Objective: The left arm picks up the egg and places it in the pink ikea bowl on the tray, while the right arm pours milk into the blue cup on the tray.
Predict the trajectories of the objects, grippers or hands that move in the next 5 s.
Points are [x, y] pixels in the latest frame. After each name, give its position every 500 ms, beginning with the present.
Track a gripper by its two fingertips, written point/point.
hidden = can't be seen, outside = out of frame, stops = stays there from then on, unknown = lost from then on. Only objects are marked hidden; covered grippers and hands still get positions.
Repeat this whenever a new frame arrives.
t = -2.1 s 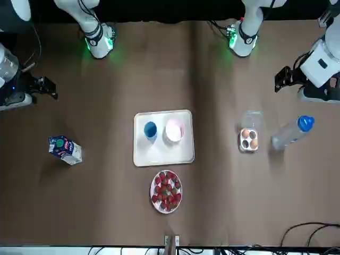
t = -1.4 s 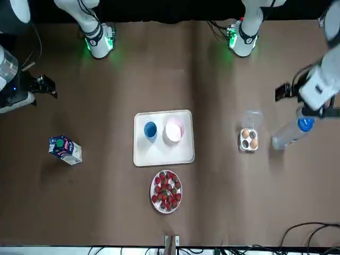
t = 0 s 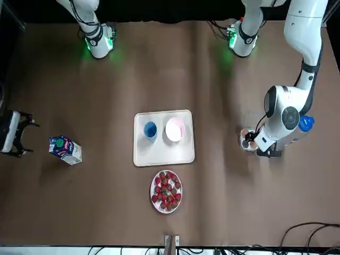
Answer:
brown egg: [254, 144] [254, 144] [254, 144] [254, 144] [254, 144] [256, 144] [258, 138] [234, 128] [205, 121] hidden [174, 134]
left gripper: [40, 126]/[33, 151] [37, 140]/[31, 163] [46, 143]/[42, 166] [52, 144]/[49, 166] [56, 143]/[55, 165] [60, 143]/[59, 166] [61, 143]/[60, 165] [63, 142]/[61, 164] [63, 142]/[62, 163] [64, 143]/[63, 163] [65, 143]/[64, 162]
right gripper: [246, 141]/[258, 150] [247, 142]/[257, 149] [248, 142]/[257, 149] [249, 142]/[257, 148] [249, 142]/[258, 147] [251, 141]/[260, 147] [253, 135]/[262, 141] [229, 125]/[238, 131] [197, 118]/[205, 126] [173, 124]/[181, 131] [170, 131]/[178, 137]

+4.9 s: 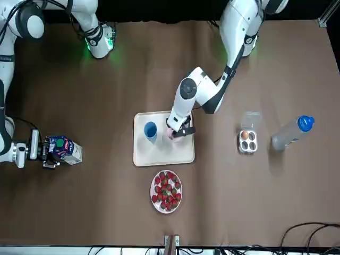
blue and white milk carton: [66, 150] [65, 149] [67, 147] [77, 140] [93, 131] [111, 122] [125, 114] [131, 110] [129, 109] [124, 109] [126, 110]
left gripper: [65, 143]/[64, 162] [66, 144]/[65, 161] [67, 142]/[67, 158] [77, 134]/[77, 151] [93, 124]/[92, 141] [111, 113]/[109, 131] [126, 107]/[122, 123] [133, 104]/[128, 119] [134, 104]/[126, 117] [133, 105]/[123, 118] [135, 107]/[125, 119]
right gripper: [170, 131]/[178, 137] [169, 131]/[178, 138] [180, 134]/[190, 142] [208, 128]/[219, 137] [242, 116]/[255, 125] [266, 108]/[276, 111] [274, 104]/[279, 101] [278, 103]/[280, 99] [278, 103]/[280, 99] [275, 105]/[278, 102] [275, 105]/[277, 102]

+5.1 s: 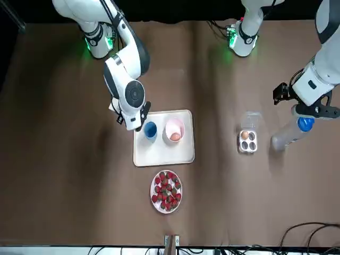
blue and white milk carton: [126, 110] [126, 111] [124, 112] [109, 118] [93, 124] [81, 130] [72, 137] [64, 144] stops
left gripper: [135, 107]/[125, 119] [135, 107]/[125, 119] [132, 108]/[123, 121] [114, 112]/[107, 127] [95, 116]/[92, 134] [80, 121]/[79, 140] [73, 129]/[71, 147] [65, 136]/[64, 154] [66, 138]/[65, 156] [66, 140]/[64, 157] [63, 140]/[61, 159]

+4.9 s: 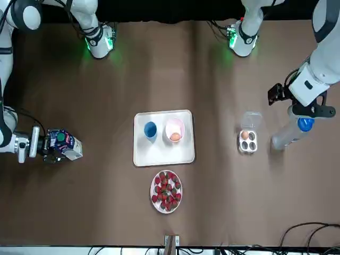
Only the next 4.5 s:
left gripper: [65, 141]/[63, 159] [59, 138]/[57, 158] [54, 136]/[50, 157] [49, 134]/[44, 156] [53, 132]/[45, 155] [57, 131]/[46, 154] [64, 128]/[50, 148] [71, 121]/[52, 134] [69, 109]/[48, 115] [64, 93]/[42, 96]
right gripper: [269, 105]/[272, 102] [270, 103]/[272, 100] [270, 102]/[273, 98] [270, 100]/[273, 97] [270, 100]/[273, 96] [270, 99]/[273, 96] [269, 99]/[272, 96] stops

